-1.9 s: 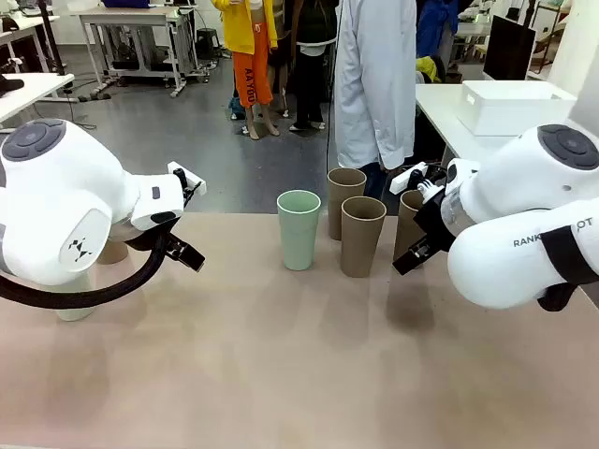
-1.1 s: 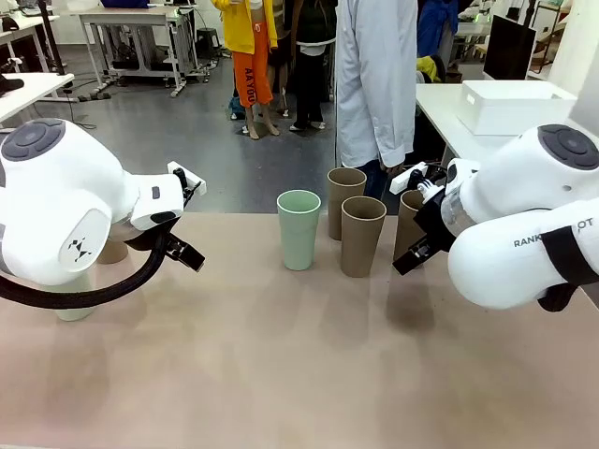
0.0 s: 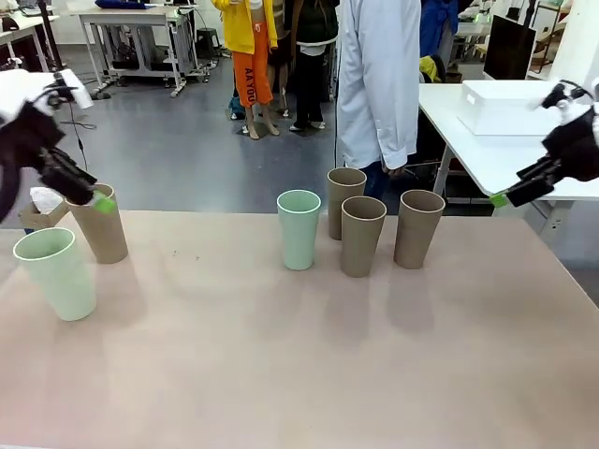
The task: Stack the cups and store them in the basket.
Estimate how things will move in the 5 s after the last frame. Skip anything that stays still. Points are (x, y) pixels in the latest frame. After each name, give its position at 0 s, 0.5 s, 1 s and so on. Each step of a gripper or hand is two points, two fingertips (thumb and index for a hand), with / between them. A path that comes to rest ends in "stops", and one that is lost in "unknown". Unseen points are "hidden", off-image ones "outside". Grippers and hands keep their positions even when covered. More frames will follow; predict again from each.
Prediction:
hand on the left: (402, 172)/(394, 176) (402, 173)/(394, 176) (402, 173)/(394, 177) (401, 173)/(394, 176) (400, 171)/(392, 175) (399, 171)/(392, 175) (390, 170)/(383, 174) (351, 169)/(345, 174) (323, 184)/(316, 188) (273, 198)/(267, 202) (269, 203)/(263, 206)
robot's left gripper: (111, 210)/(97, 186) (100, 213)/(90, 187) (79, 194)/(73, 168) (22, 197)/(32, 169) outside stops
robot's right gripper: (518, 181)/(492, 202) (515, 184)/(490, 206) (537, 154)/(514, 176) (564, 150)/(552, 172) (578, 166)/(570, 184) (574, 171)/(564, 188) stops

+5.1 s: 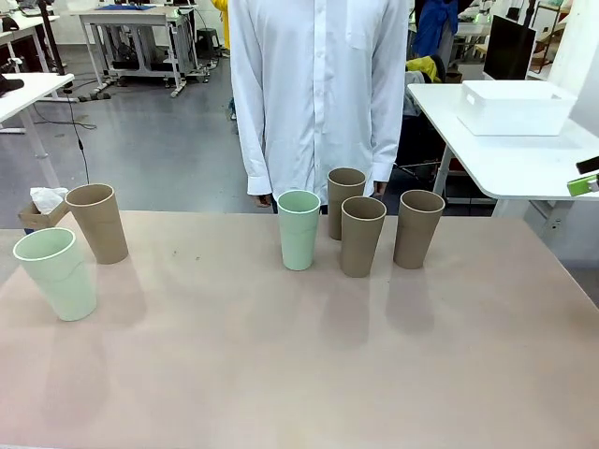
hand on the left: (271, 203)/(265, 207) (262, 208)/(257, 212) (264, 204)/(258, 208) (274, 203)/(269, 207) (278, 203)/(274, 207) stops
robot's left gripper: outside outside outside outside outside outside outside (4, 279)/(23, 251) (8, 287)/(29, 258) (16, 288)/(37, 259) (29, 289)/(52, 261)
robot's right gripper: (577, 172)/(568, 189) (577, 172)/(568, 189) (577, 172)/(568, 189) (548, 162)/(542, 177) (475, 180)/(482, 194) (462, 200)/(471, 215) (464, 199)/(473, 214) (445, 215)/(455, 231) (431, 222)/(441, 239) (426, 222)/(436, 239) (423, 224)/(434, 240)

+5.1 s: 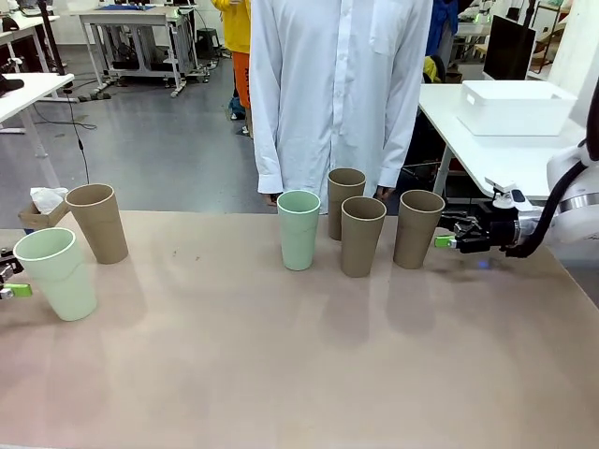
robot's left gripper: (32, 290)/(56, 262) (34, 296)/(62, 266) (42, 296)/(70, 266) (50, 299)/(77, 268) (56, 300)/(82, 269) (58, 302)/(85, 271) (65, 302)/(92, 271) (67, 303)/(95, 272) (77, 301)/(96, 277) (72, 301)/(94, 274) (73, 299)/(96, 273)
robot's right gripper: (422, 225)/(434, 241) (420, 228)/(432, 243) (412, 227)/(425, 242) (403, 224)/(415, 240) (394, 227)/(405, 243) stops

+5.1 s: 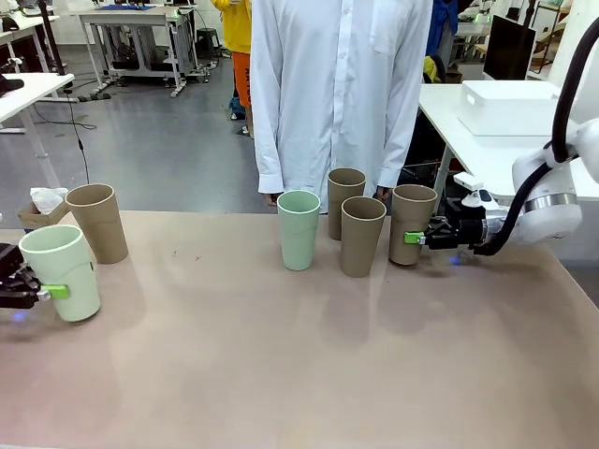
light green cup: (63, 272) (56, 226) (75, 229) (94, 231) (112, 233) stops
brown cup: (410, 224) (433, 187) (457, 202) (481, 218) (505, 233) stops
brown cup: (345, 204) (345, 204) (345, 204) (345, 204) (345, 204) (345, 204) (345, 204) (345, 204) (345, 204) (346, 199) (452, 141)
hand on the left: (281, 202)/(276, 206) (280, 203)/(275, 207) (280, 203)/(275, 207) (279, 203)/(275, 207) (279, 203)/(274, 207) (278, 203)/(273, 207) (277, 204)/(271, 208) (227, 191)/(202, 190) (146, 170)/(88, 161) (122, 191)/(71, 195) (119, 124)/(47, 119)
hand on the right: (377, 195)/(382, 199) (376, 196)/(382, 200) (376, 196)/(382, 200) (376, 196)/(381, 200) (375, 195)/(381, 199) (375, 196)/(380, 200) (374, 196)/(379, 200) (363, 179)/(377, 186) (344, 151)/(376, 163) (334, 164)/(356, 180) (428, 108)/(482, 111)
robot's left gripper: (71, 293)/(93, 268) (69, 251)/(89, 222) (101, 261)/(119, 231) (124, 255)/(140, 225) (127, 259)/(145, 228) stops
robot's right gripper: (393, 224)/(403, 237) (412, 189)/(420, 206) (444, 200)/(452, 225) (473, 219)/(483, 244) (477, 228)/(486, 254) stops

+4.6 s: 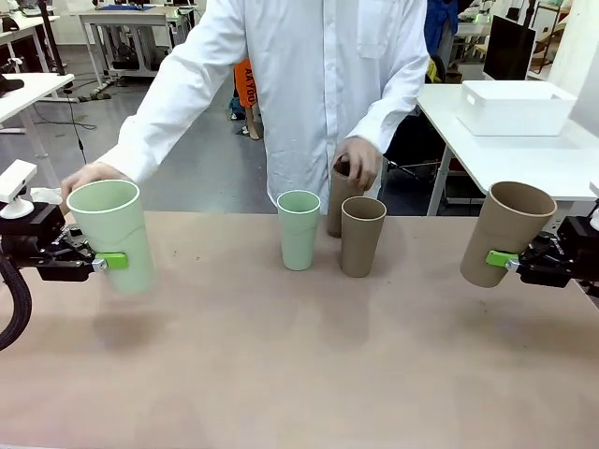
brown cup: hidden (83, 88) (94, 141) (105, 200) (106, 206) stops
brown cup: (346, 198) (479, 126) (525, 147) (518, 203) (518, 208) stops
light green cup: (299, 229) (299, 229) (299, 229) (299, 229) (299, 229) (267, 212) (188, 168) (109, 125) (89, 149) (96, 176) (95, 176)
brown cup: (361, 236) (361, 236) (361, 236) (361, 236) (361, 236) (388, 222) (455, 188) (523, 154) (539, 166) (532, 182) (532, 182)
hand on the left: (117, 195)/(67, 202) (119, 106)/(41, 98) (129, 117)/(38, 107) (141, 161)/(45, 157) (233, 188)/(175, 191) (293, 196)/(265, 201) (220, 147)/(164, 143) (147, 98)/(64, 85) (126, 117)/(27, 103) (155, 106)/(95, 99) (206, 120)/(182, 119)
hand on the right: (332, 166)/(352, 183) (452, 93)/(515, 92) (497, 114)/(577, 114) (488, 168)/(582, 172) (415, 198)/(477, 201) (371, 206)/(397, 209) (434, 164)/(481, 156) (496, 121)/(564, 103) (514, 126)/(597, 124) (511, 112)/(560, 120) (469, 128)/(486, 133)

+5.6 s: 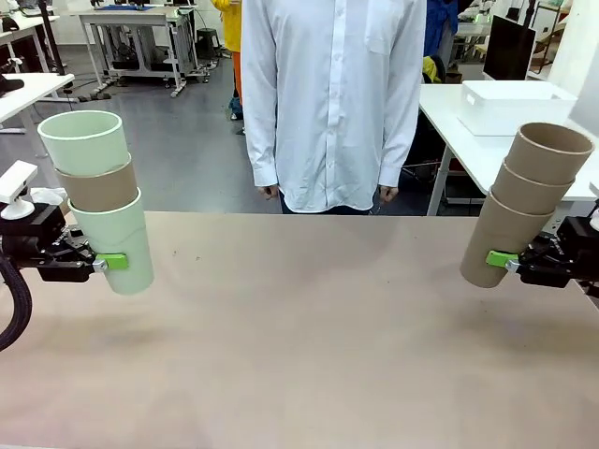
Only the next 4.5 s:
hand on the left: (276, 195)/(270, 199) (273, 196)/(267, 203) (281, 203)/(273, 208) (290, 201)/(283, 206) (299, 198)/(292, 205) (334, 186)/(328, 192) (370, 174)/(364, 178) (444, 135)/(443, 134) (543, 79)/(551, 68) (560, 88)/(570, 88)
hand on the right: (381, 197)/(387, 201) (386, 195)/(390, 196) (392, 200)/(398, 200) (386, 188)/(390, 189) (380, 175)/(383, 179) outside outside outside (455, 90)/(443, 97) (466, 88)/(456, 99)

